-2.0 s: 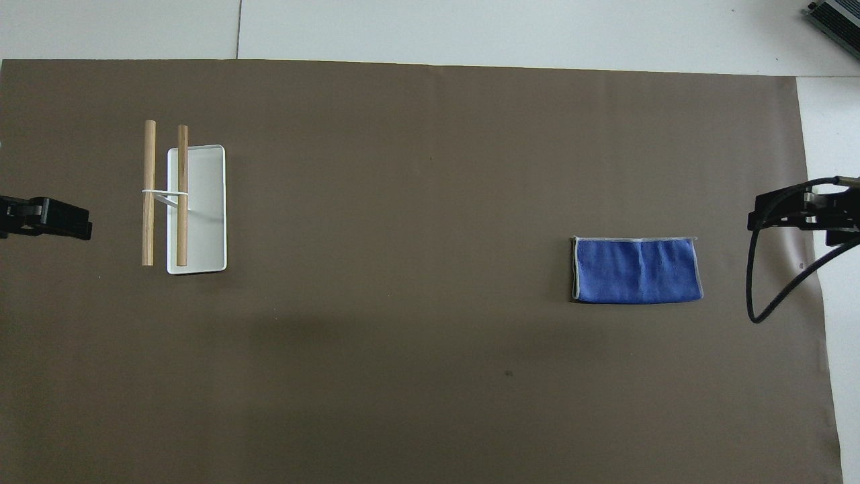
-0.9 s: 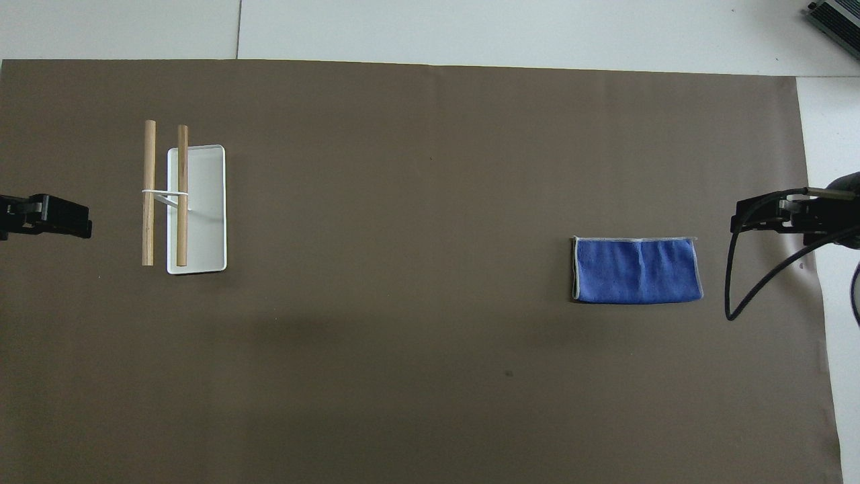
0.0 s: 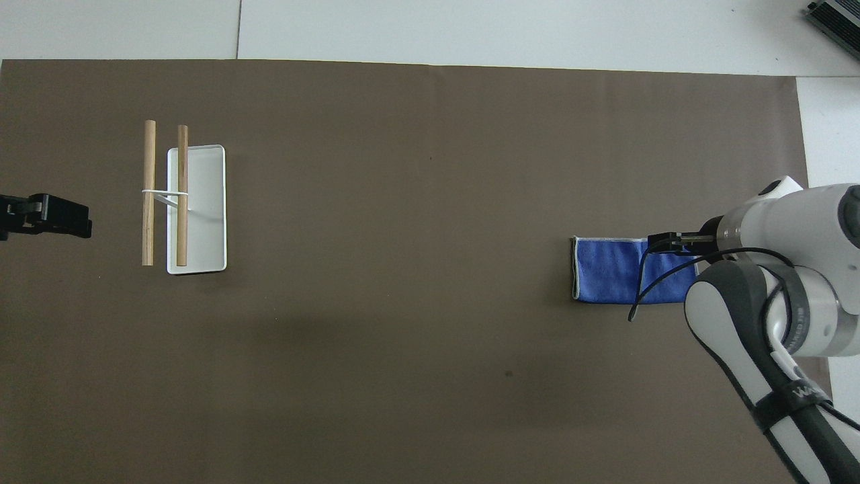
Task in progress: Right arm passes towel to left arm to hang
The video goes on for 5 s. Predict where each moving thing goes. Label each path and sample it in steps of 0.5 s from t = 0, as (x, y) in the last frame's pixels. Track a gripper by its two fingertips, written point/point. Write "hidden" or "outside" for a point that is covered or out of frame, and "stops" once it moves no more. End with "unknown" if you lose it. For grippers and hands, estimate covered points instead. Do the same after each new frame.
blue towel: (636, 270) (636, 270) (636, 270) (636, 269) (628, 265) (594, 252) (542, 228) (456, 204) (387, 194) (374, 189) (366, 188)
robot's left gripper: (82, 229)/(5, 233) (83, 226)/(5, 236) (83, 226)/(5, 236) (85, 228)/(7, 234) (83, 229)/(5, 234) (88, 230)/(10, 235) (107, 217)/(33, 234) (179, 160)/(134, 211) (219, 132)/(209, 199) (301, 168)/(300, 231) (320, 167)/(322, 223)
robot's right gripper: (704, 248)/(653, 246) (682, 255)/(634, 256) (675, 259)/(630, 260) (664, 262)/(632, 263) (644, 261)/(641, 261) (621, 244)/(618, 244) (566, 218)/(564, 216) (482, 191)/(482, 187) (409, 189)/(409, 185) (396, 183)/(396, 179) (389, 185)/(389, 181)

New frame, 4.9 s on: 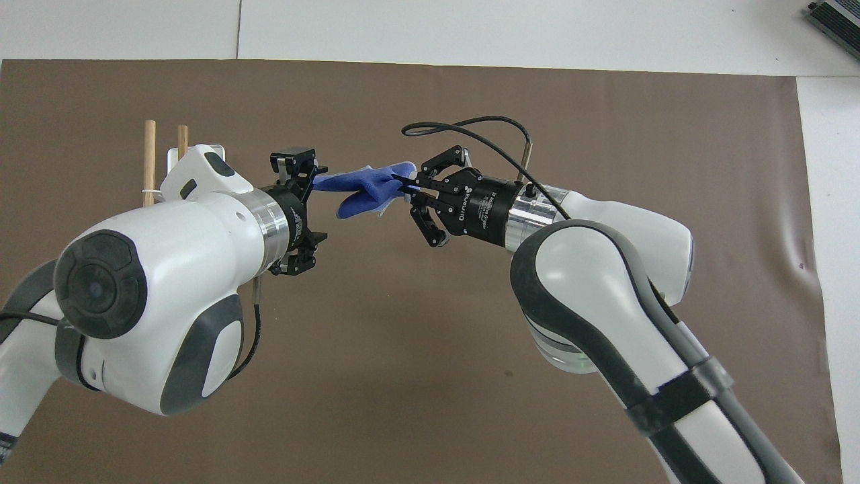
blue towel: (368, 187) (361, 193) (363, 195) (283, 193) (231, 190) (170, 171) (147, 161) (155, 158) (167, 148) (170, 153) (170, 165)
robot's left gripper: (318, 169)/(319, 230) (324, 177)/(327, 206) (314, 185)/(314, 187) (233, 159)/(233, 161) (147, 139)/(147, 140) (76, 119)/(76, 120) (65, 118)/(65, 119) (109, 102)/(109, 103) (104, 96)/(104, 97) (107, 125)/(106, 127) (112, 158)/(112, 160)
robot's right gripper: (393, 183)/(393, 179) (384, 188)/(385, 184) (384, 189)/(385, 183) (417, 212)/(413, 166) (488, 210)/(451, 182) (592, 204)/(540, 197) (677, 197)/(617, 185) (786, 223)/(712, 205) (810, 231)/(735, 218) (832, 238)/(756, 221) (843, 241)/(768, 223)

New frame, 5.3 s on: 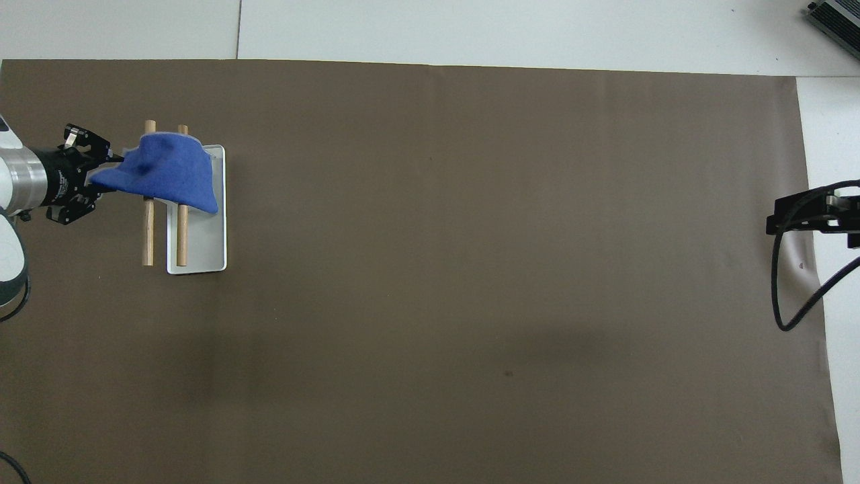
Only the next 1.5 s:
robot's left gripper: (115, 159)/(109, 186) (94, 174)/(84, 204) (83, 192)/(64, 216) (84, 230)/(53, 245)

